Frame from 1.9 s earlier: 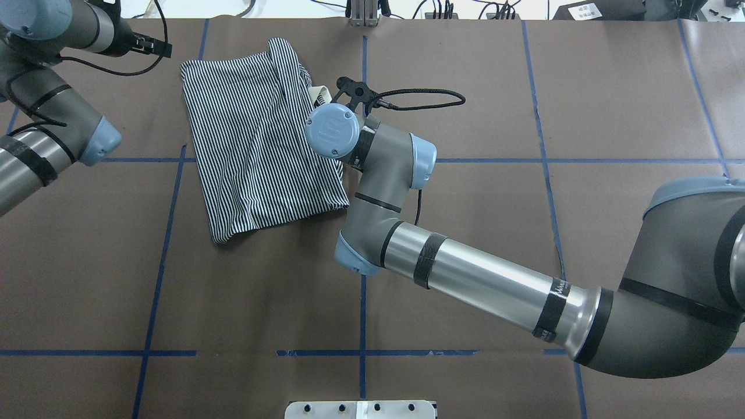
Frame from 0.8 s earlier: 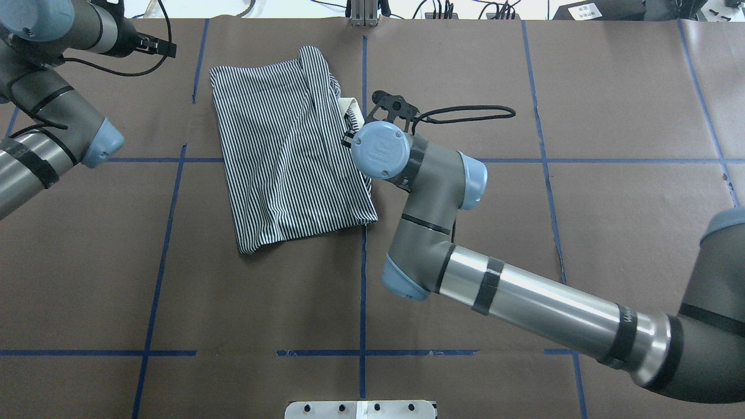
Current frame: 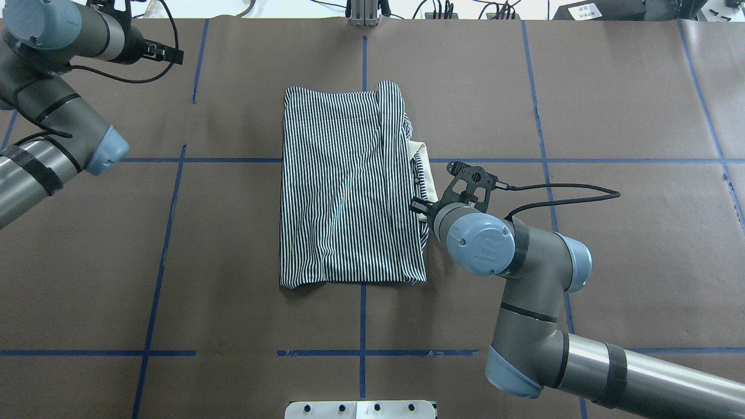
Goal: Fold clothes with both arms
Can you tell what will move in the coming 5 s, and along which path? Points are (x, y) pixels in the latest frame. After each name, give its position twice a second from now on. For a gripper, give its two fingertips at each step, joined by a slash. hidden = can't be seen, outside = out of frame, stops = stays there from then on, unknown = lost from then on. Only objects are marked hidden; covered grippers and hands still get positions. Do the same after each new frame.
robot's left gripper: (140, 48)/(180, 59) (144, 52)/(184, 61) (145, 52)/(184, 61) (143, 54)/(182, 63) (143, 59)/(183, 67) stops
robot's right gripper: (432, 207)/(434, 208) (436, 212)/(452, 216) (422, 226)/(464, 225) (407, 254)/(448, 240) (402, 273)/(427, 261) (403, 277)/(422, 266) (406, 277)/(424, 266) (408, 286)/(424, 275) (410, 286)/(426, 276) (412, 282)/(427, 271) (419, 272)/(420, 272)

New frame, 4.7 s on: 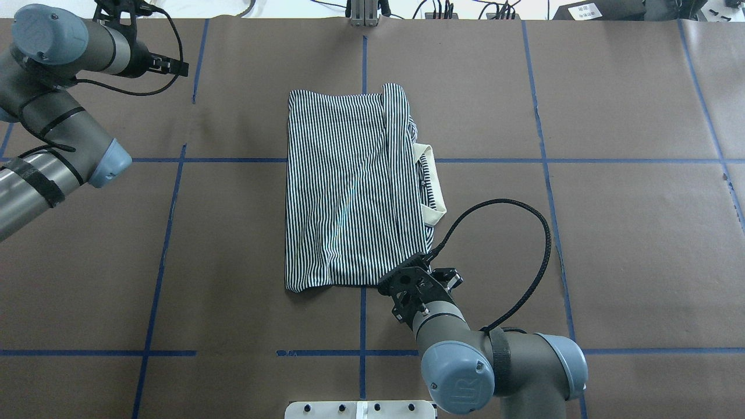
black-and-white striped shirt: (359, 190) (359, 190) (363, 194) (368, 200) stops
robot's right gripper: (414, 280)/(425, 272) (421, 269)/(421, 269) (455, 273)/(456, 272) (457, 292)/(472, 286) (426, 279)/(468, 263) (412, 244)/(446, 228) (420, 240)/(440, 230) (425, 244)/(438, 237) (430, 239)/(431, 238) (436, 232)/(436, 232) (466, 238)/(466, 238)

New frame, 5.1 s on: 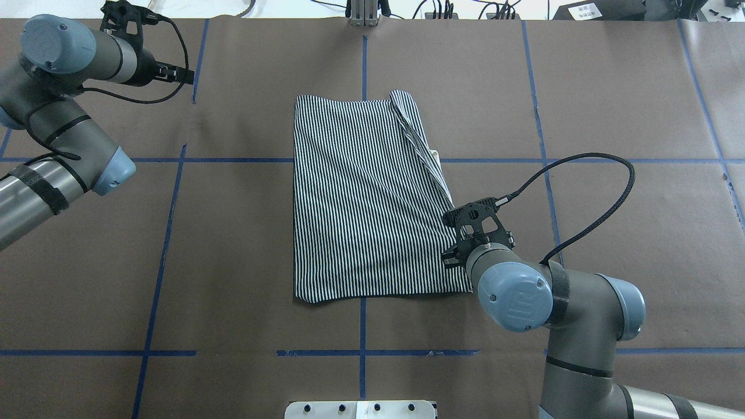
robot's left gripper: (152, 71)/(191, 79) (152, 71)/(191, 79) (154, 74)/(193, 81) (155, 76)/(193, 83) (153, 78)/(191, 85) (152, 78)/(190, 86) (155, 76)/(193, 84) (169, 79)/(206, 83) (217, 156)/(253, 154) (261, 247)/(294, 234) (290, 280)/(309, 269)
robot's right gripper: (467, 240)/(469, 239) (447, 229)/(478, 219) (416, 183)/(456, 169) (418, 177)/(456, 162) (429, 177)/(467, 161) (471, 160)/(508, 142) (478, 145)/(516, 127) (436, 137)/(477, 128) (426, 177)/(467, 182) (422, 219)/(462, 235) (420, 221)/(460, 238)

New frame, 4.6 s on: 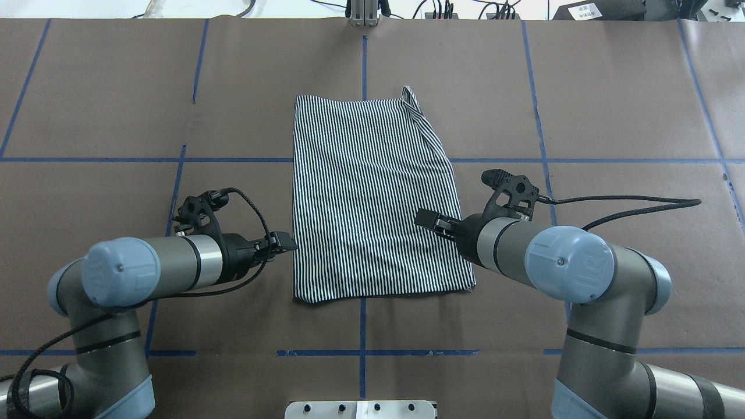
robot's left gripper: (267, 253)/(296, 240) (291, 281)/(310, 270) (296, 288)/(314, 277) (292, 289)/(311, 278) (293, 289)/(312, 278) (297, 289)/(312, 280) (300, 290)/(312, 283) (303, 293)/(312, 288) (312, 292)/(312, 291) stops
robot's right gripper: (421, 219)/(461, 236) (421, 221)/(460, 238) (422, 220)/(461, 238) (422, 220)/(461, 237) (423, 220)/(462, 237) (423, 221)/(462, 238) (422, 221)/(462, 238) (423, 221)/(462, 238) (416, 228)/(455, 246) (414, 249)/(446, 269) (414, 256)/(445, 275)

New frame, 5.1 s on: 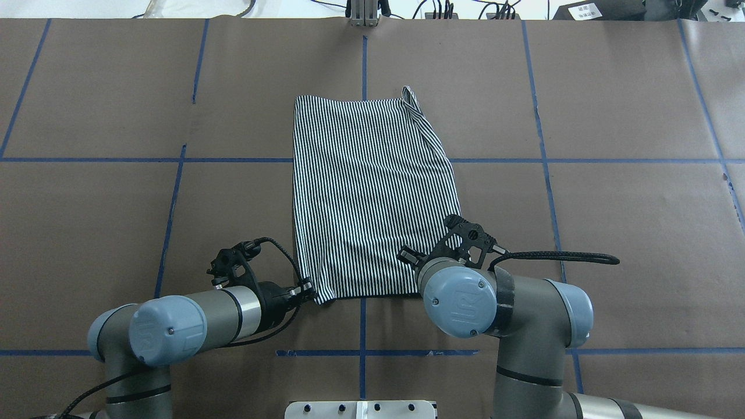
black-and-white striped shirt: (374, 201) (374, 201) (374, 201) (374, 201) (375, 200) (370, 210) (363, 222) (359, 234) (357, 239) (356, 227) (356, 223)
robot's left gripper: (314, 291)/(314, 291) (313, 292)/(314, 291) (313, 291)/(314, 291) (313, 291)/(314, 291) (313, 291)/(314, 291) (313, 291)/(314, 291) (305, 293)/(305, 292) (278, 311)/(279, 311) (281, 269)/(282, 269) (271, 209)/(272, 208) (269, 195)/(270, 194)
robot's right gripper: (413, 257)/(442, 275) (407, 262)/(435, 279) (411, 273)/(440, 289) (411, 275)/(438, 290) (414, 273)/(435, 284) (421, 274)/(425, 276) (418, 269)/(420, 270) (426, 299)/(427, 300) (411, 269)/(413, 270) (388, 200)/(390, 201) (391, 185)/(393, 186)

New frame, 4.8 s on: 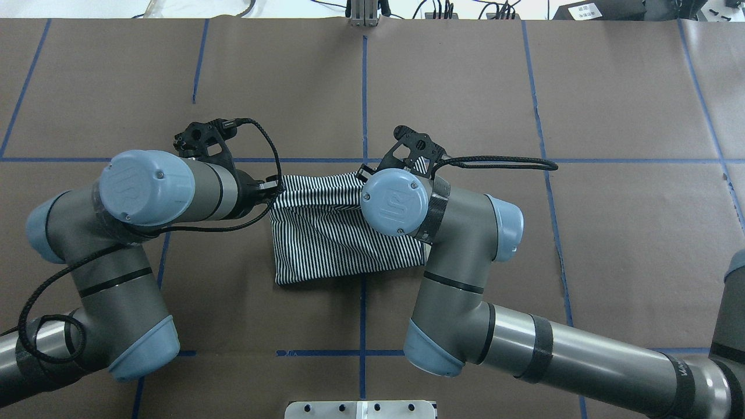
robot's left gripper: (269, 196)/(269, 196) (269, 195)/(270, 195) (257, 192)/(279, 188) (237, 183)/(279, 180) (236, 182)/(278, 178) (235, 181)/(278, 177) (236, 180)/(278, 176) (236, 181)/(279, 177) (246, 185)/(288, 180) stops
robot's right gripper: (389, 186)/(390, 187) (394, 186)/(395, 187) (377, 178)/(398, 186) (358, 188)/(401, 192) (361, 208)/(403, 203) (365, 213)/(407, 206) (371, 174)/(410, 167) (387, 114)/(428, 107) (382, 101)/(424, 95) (385, 143)/(427, 135) (406, 175)/(446, 164)

